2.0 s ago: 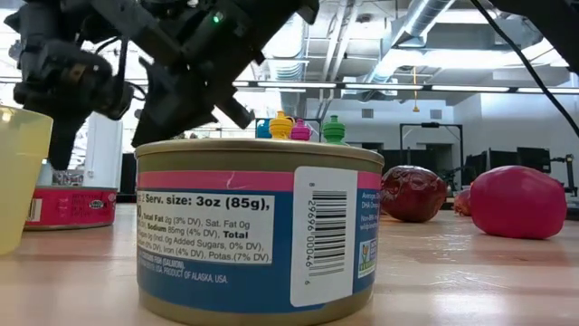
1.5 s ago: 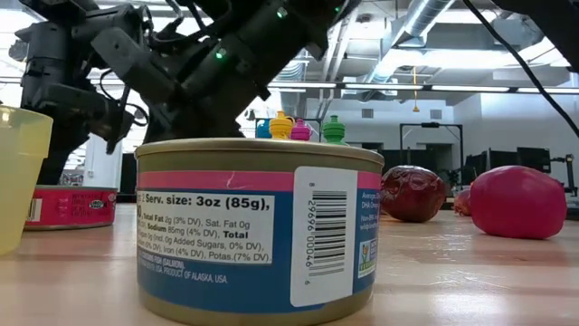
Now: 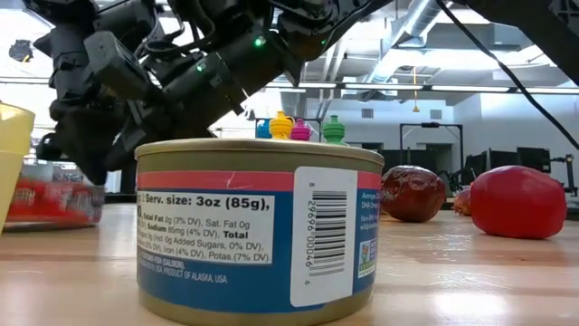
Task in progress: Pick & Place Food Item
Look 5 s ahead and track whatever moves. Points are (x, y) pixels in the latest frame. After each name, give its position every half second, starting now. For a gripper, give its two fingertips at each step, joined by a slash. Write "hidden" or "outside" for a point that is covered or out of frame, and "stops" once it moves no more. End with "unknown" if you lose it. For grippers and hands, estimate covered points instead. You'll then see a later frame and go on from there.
red tuna can: (51, 205) (52, 206) (53, 208) (74, 201) (116, 187) (133, 182) (132, 182) (134, 182) (136, 182) (145, 168) (158, 95)
robot's left gripper: (102, 184)/(102, 184) (72, 174)/(72, 174) (33, 194)/(33, 194) (55, 190)/(55, 190) (85, 183)/(85, 183) (96, 171)/(96, 171) (124, 86)/(122, 82) (159, 114)/(118, 101) (164, 158)/(112, 156) (158, 168)/(137, 168) (167, 69)/(150, 65)
robot's right gripper: (117, 177)/(117, 177) (118, 153)/(118, 153) (79, 196)/(79, 196) (145, 218)/(145, 218) (169, 209)/(169, 209) (167, 192)/(167, 192) (215, 36)/(215, 36) outside outside outside/(308, 1) outside

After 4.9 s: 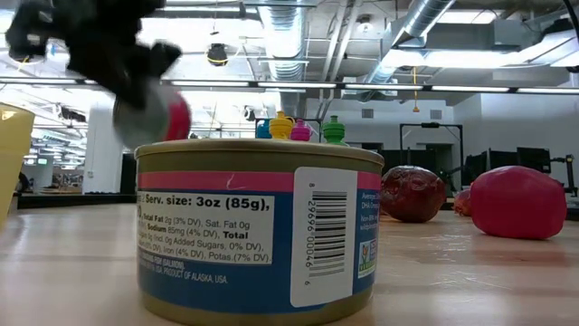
red tuna can: (152, 118) (181, 5) hidden hidden hidden hidden hidden hidden hidden (54, 16) hidden
robot's left gripper: (162, 106)/(145, 105) outside outside outside outside outside outside outside outside outside outside

